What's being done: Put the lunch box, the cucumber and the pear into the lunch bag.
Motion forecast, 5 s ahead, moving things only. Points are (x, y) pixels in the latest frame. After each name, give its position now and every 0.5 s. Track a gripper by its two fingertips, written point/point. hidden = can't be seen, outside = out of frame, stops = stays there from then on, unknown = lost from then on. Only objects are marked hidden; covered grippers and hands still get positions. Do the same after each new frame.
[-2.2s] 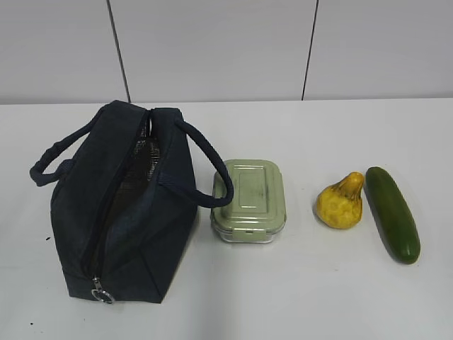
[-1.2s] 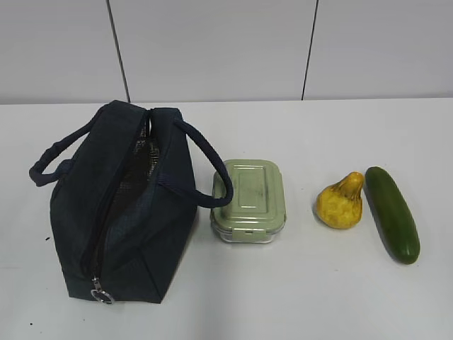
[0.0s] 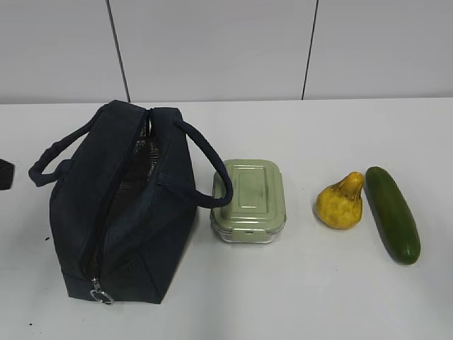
green cucumber: (393, 215) (393, 215) (393, 215) (393, 215) (393, 215) (398, 206) (368, 153) (264, 110) (150, 148) hidden hidden
robot's left gripper: outside/(4, 177) (44, 186)/(58, 186) (66, 204)/(71, 204) (72, 193)/(72, 193) (72, 191)/(72, 191) stops
robot's right gripper: outside outside (423, 185)/outside (408, 181)/(445, 178) (378, 183)/(410, 182) (376, 191)/(401, 189) (381, 115)/(405, 115) (179, 57)/(202, 67) (119, 104)/(143, 111) (117, 108)/(154, 112) (252, 74)/(283, 73)

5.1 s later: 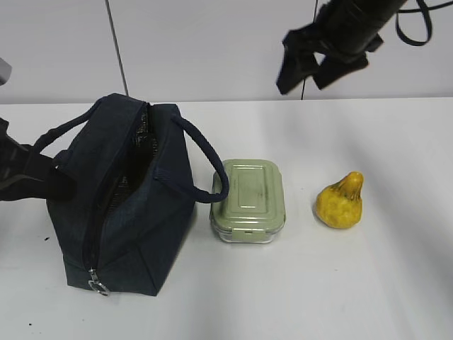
green-lidded lunch box: (248, 200) (248, 200) (248, 200) (248, 200) (248, 200) (248, 200) (248, 200) (248, 200) (247, 201) (250, 194) (268, 143)
yellow pear: (340, 202) (340, 203) (339, 203) (268, 195) (197, 187) (140, 181) hidden hidden hidden hidden hidden
robot's right gripper: (279, 89)/(311, 85) (333, 184)/(364, 175) (336, 191)/(353, 185) (278, 78)/(286, 79) (154, 107)/(162, 107) (142, 160)/(164, 157) (209, 104)/(233, 102) (287, 160)/(310, 170) (265, 185)/(285, 200) (258, 196)/(269, 208) (293, 135)/(303, 145)

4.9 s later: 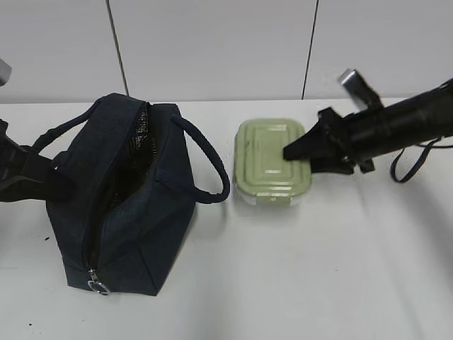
dark blue lunch bag: (121, 195) (121, 196) (123, 196) (134, 194) (131, 193) (126, 193) (125, 193) (124, 193) (136, 175) (196, 176) (218, 182)
green-lidded lunch box: (272, 162) (238, 65) (132, 118) (158, 167) (140, 183) (130, 189) (132, 189) (134, 190) (148, 176) (200, 169) (220, 170)
yellow pear: hidden hidden (118, 223) (126, 227) hidden hidden hidden hidden hidden hidden (198, 212)
robot's left gripper: (72, 192)/(72, 192) (71, 191)/(71, 191) (71, 191)/(71, 191) (79, 185)/(79, 185) (81, 186)/(81, 186) (81, 187)/(81, 187) (82, 188)/(82, 188) (83, 188)/(83, 188) (96, 153)/(96, 153) (179, 151)/(179, 151) (175, 155)/(178, 155)
robot's right gripper: (286, 156)/(296, 166) (247, 46)/(258, 61) (153, 104)/(171, 113) (193, 148)/(212, 152) (125, 173)/(147, 178) (133, 140)/(161, 141) (178, 122)/(206, 121) (181, 162)/(195, 161) (180, 142)/(180, 142) (239, 124)/(239, 124) (251, 148)/(257, 148)

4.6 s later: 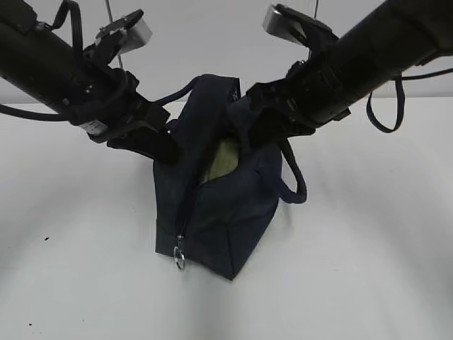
dark blue lunch bag: (216, 178) (219, 183) (227, 185) stops
green-lidded lunch box: (217, 169) (222, 171) (237, 172) (240, 174) stops
robot's left gripper: (179, 157)/(179, 157) (173, 152)/(182, 153) (143, 77)/(161, 79) (101, 140)/(121, 150) (102, 169)/(121, 180) stops
robot's right gripper: (250, 138)/(250, 138) (245, 140)/(266, 140) (275, 95)/(306, 88) (282, 206)/(314, 181) (256, 281)/(287, 247) (202, 293)/(225, 270) (185, 281)/(208, 262) (180, 270)/(201, 253) (177, 266)/(191, 255) (188, 259)/(188, 259) (188, 264)/(188, 264)

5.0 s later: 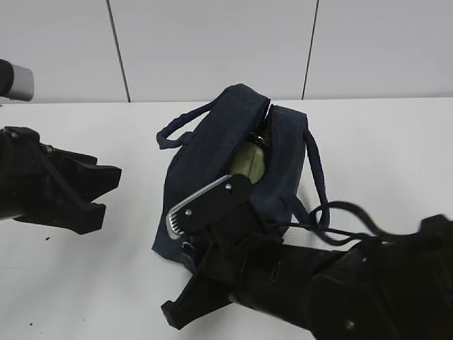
dark blue lunch bag: (229, 184) (228, 180) (224, 177) (224, 177) (226, 178) (229, 181) (228, 188) (228, 194) (212, 203) (199, 205) (191, 205)
robot's left gripper: (102, 169)/(119, 177) (108, 179)/(124, 190) (143, 190)/(157, 201) (158, 198)/(170, 211) (181, 193)/(188, 201) (188, 204)/(188, 204) (184, 225)/(184, 226) (183, 228)/(183, 228) (115, 222)/(115, 222) (84, 178)/(103, 195) (165, 92)/(183, 99)
robot's right gripper: (188, 259)/(188, 259) (200, 205)/(200, 205) (193, 179)/(193, 178) (194, 179)/(195, 178) (193, 181)/(193, 181) (202, 156)/(202, 155) (232, 119)/(233, 118) (270, 95)/(270, 94) (273, 99)/(273, 99) (265, 97)/(266, 97) (262, 96)/(262, 96)

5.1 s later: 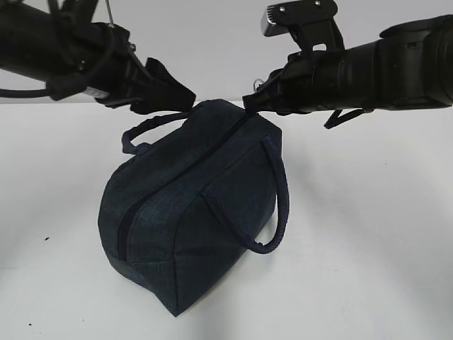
dark blue lunch bag: (191, 205) (188, 206) (191, 186) (164, 177) (157, 175) stops
robot's left gripper: (178, 96)/(195, 103) (202, 130)/(209, 133) (202, 113)/(202, 113) (185, 100)/(196, 105) (117, 103)/(137, 112) outside outside stops
robot's right gripper: (262, 96)/(262, 96) (258, 96)/(259, 96) (281, 106)/(281, 106) (263, 136)/(280, 136) (271, 84)/(302, 78) (349, 201)/(383, 189) outside outside stops

